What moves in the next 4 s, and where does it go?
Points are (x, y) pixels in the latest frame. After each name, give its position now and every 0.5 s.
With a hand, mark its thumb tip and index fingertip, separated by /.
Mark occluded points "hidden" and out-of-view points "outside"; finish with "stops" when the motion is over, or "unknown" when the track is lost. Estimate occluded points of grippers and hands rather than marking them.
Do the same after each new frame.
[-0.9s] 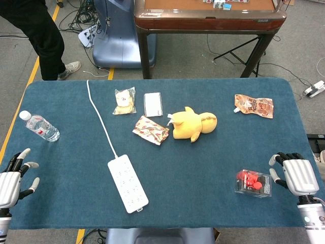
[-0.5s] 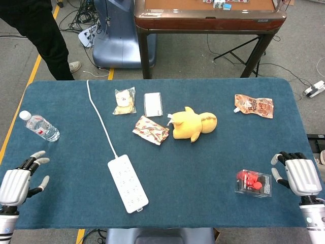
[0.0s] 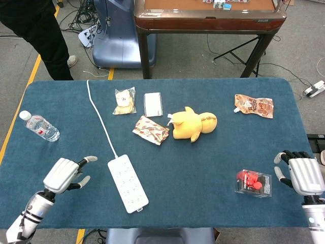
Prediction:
left robot hand: (89, 177)/(96, 159) (104, 169)/(115, 162) (106, 169)/(116, 163) (108, 171)/(118, 164) (110, 171)/(118, 165) (110, 171)/(118, 165) (111, 172)/(120, 166) (85, 166)/(92, 153) (69, 163)/(76, 146)
human hand: outside outside outside outside outside (84, 14)/(81, 23) (75, 18)/(72, 23) (78, 17)/(74, 24) (80, 16)/(75, 24)

